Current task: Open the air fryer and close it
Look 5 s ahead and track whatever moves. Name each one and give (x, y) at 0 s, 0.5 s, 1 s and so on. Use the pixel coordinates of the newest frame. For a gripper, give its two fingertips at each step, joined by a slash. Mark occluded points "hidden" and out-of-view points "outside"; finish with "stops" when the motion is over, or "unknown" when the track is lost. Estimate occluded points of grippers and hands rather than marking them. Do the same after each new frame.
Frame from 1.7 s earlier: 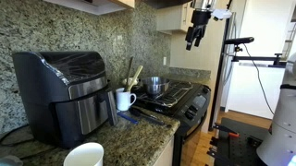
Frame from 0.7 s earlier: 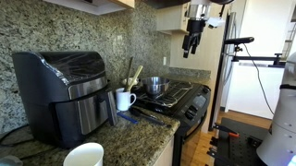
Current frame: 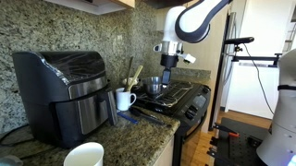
gripper: (165, 86)/(164, 92) (150, 94)/(154, 99) (149, 94)/(154, 99) (147, 102)/(152, 107) (130, 113)/(137, 121) (117, 117)/(118, 126) (116, 118)/(115, 127) (118, 115)/(118, 124) (118, 113)/(118, 122) (114, 111)/(113, 120) (112, 110)/(111, 118)

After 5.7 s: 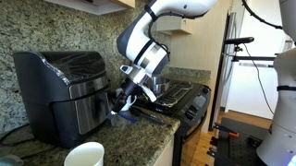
black air fryer basket: (81, 116) (81, 116) (81, 116) (86, 116) (89, 116) (92, 115) (95, 115) stops
gripper: (111, 113)/(110, 118) (111, 113)/(110, 117) (111, 113)/(111, 117) (118, 114)/(118, 118) (124, 115)/(124, 119) (129, 116)/(130, 120) (134, 117)/(135, 121) (138, 118)/(139, 122) (138, 119)/(140, 123) (137, 120)/(139, 125) (134, 121)/(137, 126)

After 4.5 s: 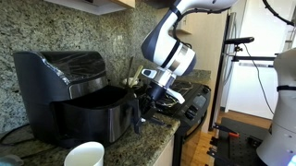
black air fryer basket: (98, 116) (96, 117) (95, 117) (89, 117) (84, 117) (81, 117) stops
gripper: (137, 120)/(139, 125) (134, 121)/(137, 126) (134, 121)/(136, 126) (119, 114)/(121, 119) (106, 111)/(107, 116) (104, 111)/(105, 115) (104, 110)/(104, 115) (104, 108)/(106, 117) (107, 108)/(108, 116) (118, 108)/(120, 116) (133, 109)/(136, 117)

